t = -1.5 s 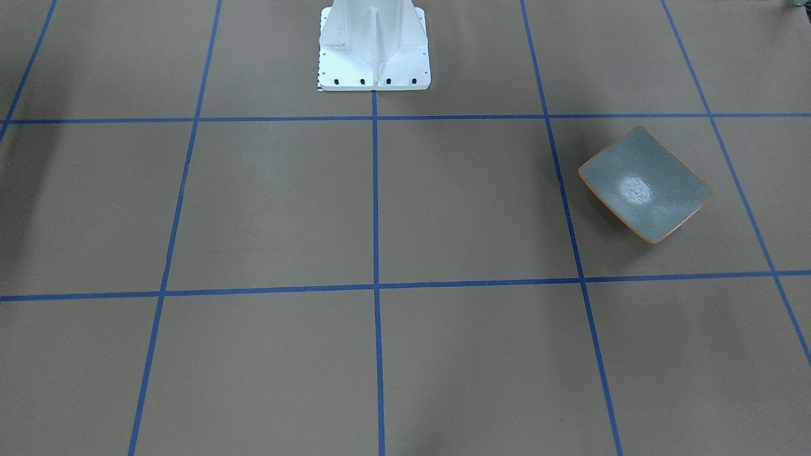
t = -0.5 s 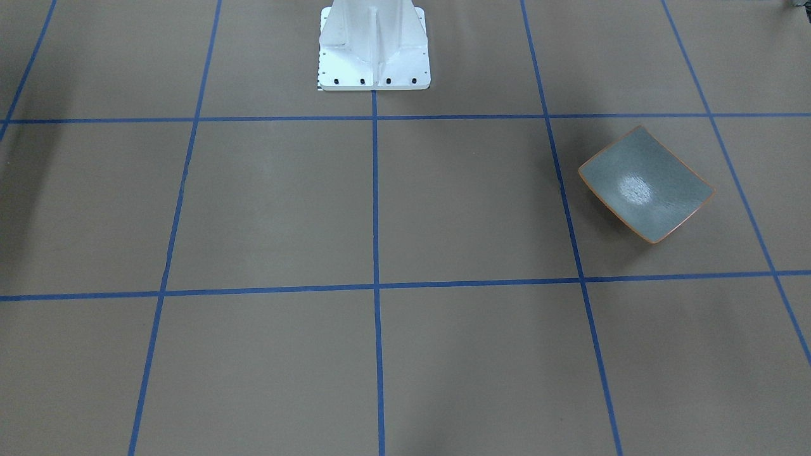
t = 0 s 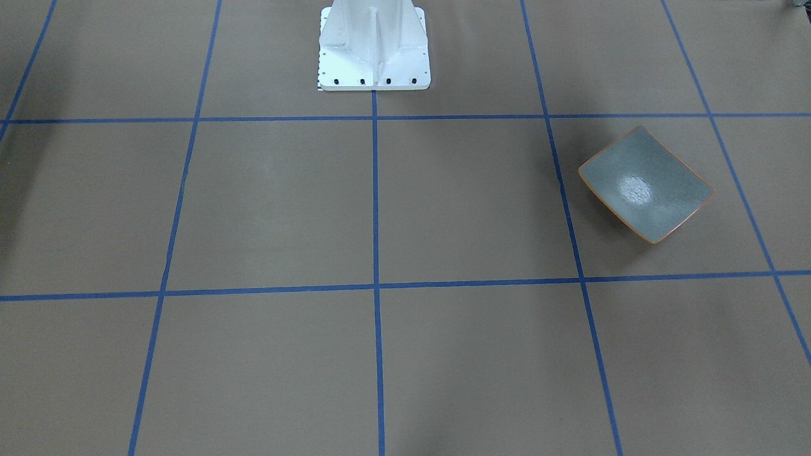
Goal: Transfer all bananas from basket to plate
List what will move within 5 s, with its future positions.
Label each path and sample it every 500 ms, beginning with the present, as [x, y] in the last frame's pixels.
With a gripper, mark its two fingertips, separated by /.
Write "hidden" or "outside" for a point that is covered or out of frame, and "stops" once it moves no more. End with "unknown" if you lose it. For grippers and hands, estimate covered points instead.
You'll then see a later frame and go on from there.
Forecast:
smaller yellow banana: hidden hidden hidden hidden hidden hidden hidden hidden hidden [166, 307] [227, 289]
robot's left gripper: outside outside outside outside outside outside outside outside outside [707, 280]/[653, 249] [575, 258]/[526, 228]
robot's right gripper: outside outside outside outside outside outside outside outside outside [136, 302]/[109, 313] [245, 279]/[221, 291]

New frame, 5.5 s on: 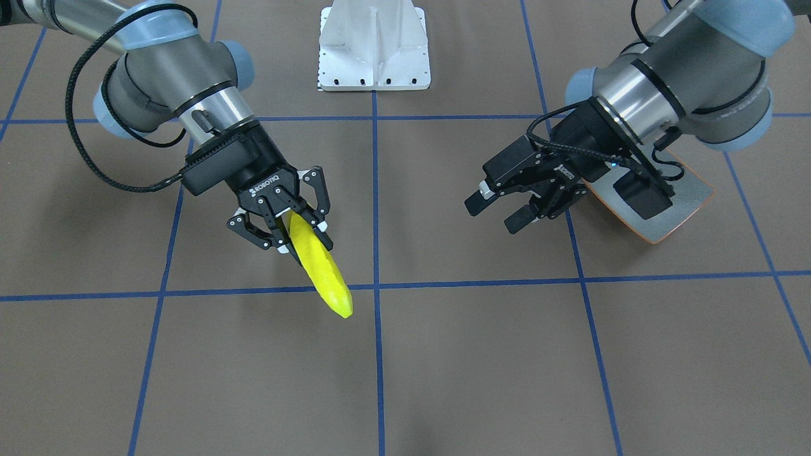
smaller yellow banana: [318, 263] [350, 236] [383, 209] [403, 192] [412, 184] [418, 177] [417, 170] [440, 174] [474, 183] [548, 166] [629, 142]
robot's left gripper: [507, 227]/[470, 208] [456, 208]/[428, 197] [438, 201]/[411, 190] [434, 197]/[406, 186] [431, 197]/[405, 186] [419, 197]/[408, 193] [419, 194]/[409, 190] [434, 194]/[425, 190] [477, 191]/[470, 188] [559, 175]/[552, 174] [640, 149]/[635, 148]
robot's right gripper: [327, 249]/[305, 262] [369, 213]/[348, 228] [400, 187]/[379, 203] [415, 175]/[394, 191] [423, 167]/[402, 184] [424, 163]/[403, 180] [428, 142]/[387, 177] [375, 192]/[322, 224] [264, 243]/[209, 267] [141, 268]/[82, 290] [27, 297]/outside

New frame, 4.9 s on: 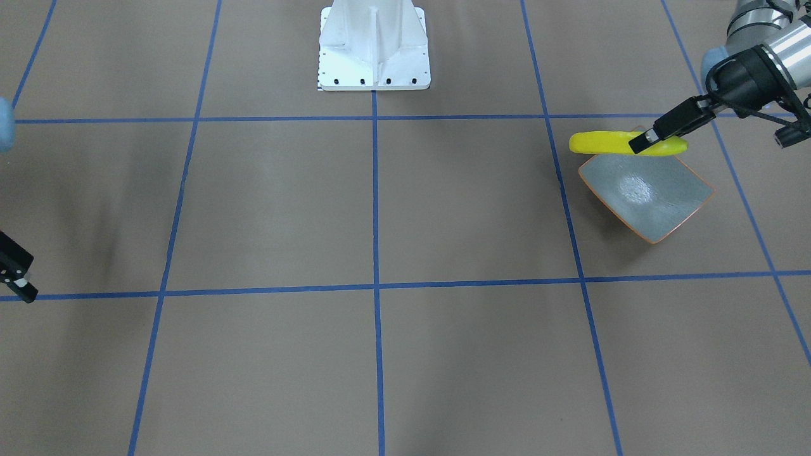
smaller yellow banana: [626, 143] [656, 136] [660, 148] [662, 161] [664, 174] [658, 204] [652, 205] [647, 197] [642, 188] stops
robot's left gripper: [634, 150]/[629, 149] [666, 142]/[660, 142] [676, 141]/[670, 141] [676, 156]/[669, 157] [674, 192]/[667, 194] [669, 222]/[661, 225] [667, 229]/[659, 232] [677, 223]/[656, 224] [687, 220]/[662, 216] [755, 243]/[716, 233] outside/[780, 246]
robot's right gripper: [39, 295]/outside outside outside outside outside outside outside outside outside outside outside

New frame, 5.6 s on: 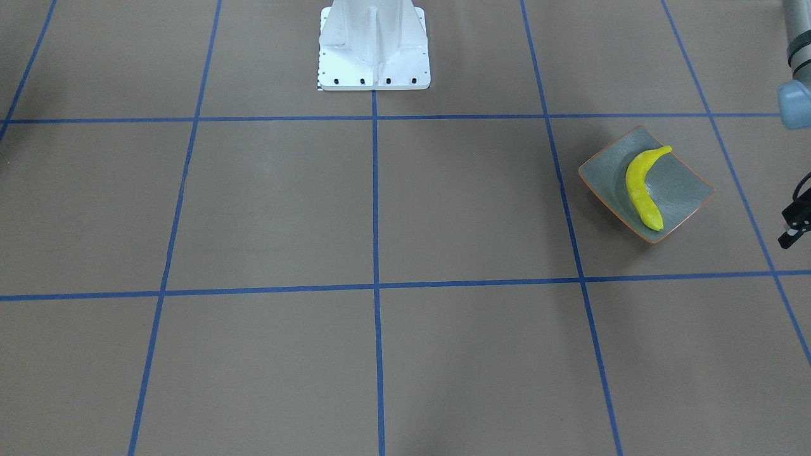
robot's left gripper: outside/[785, 246] outside/[784, 243] outside/[785, 239] outside/[785, 236] outside/[784, 232] stops

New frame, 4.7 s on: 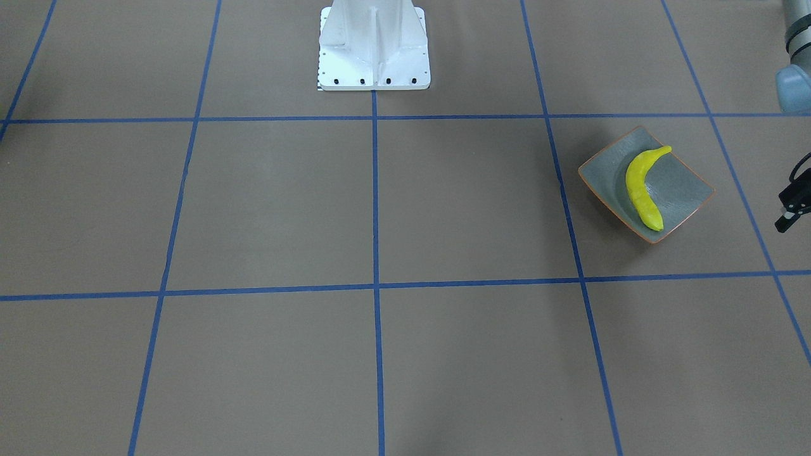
larger yellow banana: hidden hidden hidden hidden hidden hidden [312, 225] [338, 202] [365, 179] [376, 172] [382, 170]
robot's left gripper: outside/[781, 230] outside/[772, 232] [761, 273]/[704, 246] [630, 264]/[580, 234] [511, 219]/[466, 183] [447, 183]/[405, 142] [422, 160]/[383, 117] [419, 155]/[380, 114] [414, 152]/[377, 113] [397, 139]/[370, 108] [388, 129]/[373, 112]
robot's right gripper: outside outside outside outside [100, 298]/[81, 303] [237, 265]/[221, 264] [329, 222]/[312, 221] [364, 187]/[345, 188] [381, 169]/[362, 172] [386, 164]/[367, 169] [387, 164]/[359, 172]

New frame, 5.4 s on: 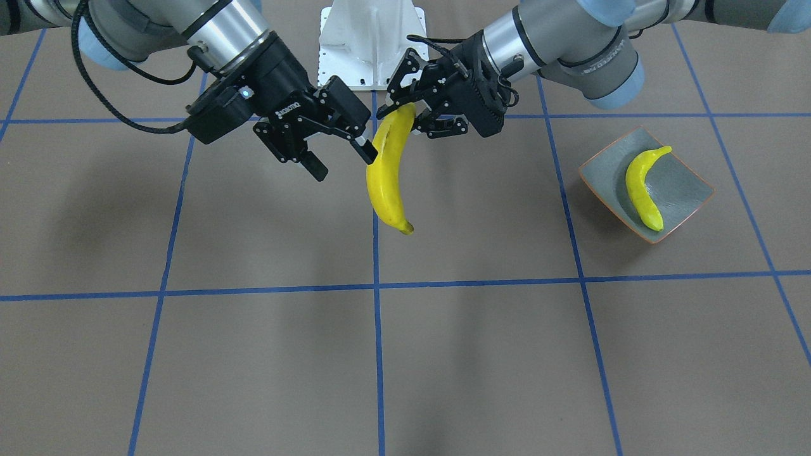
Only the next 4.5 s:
larger yellow banana: [387, 168] [471, 172] [551, 173] [598, 174] [616, 175] [628, 177] stops
robot's left gripper: [397, 133]/[381, 116] [467, 139]/[453, 124] [555, 144]/[541, 133] [617, 146]/[602, 136] [639, 144]/[624, 135] [660, 160]/[625, 141] [654, 163]/[616, 139] [649, 175]/[610, 149] stops
robot's right gripper: [371, 161]/[325, 177] [258, 215]/[212, 220] [140, 255]/[87, 253] [22, 267]/outside outside outside outside outside outside outside

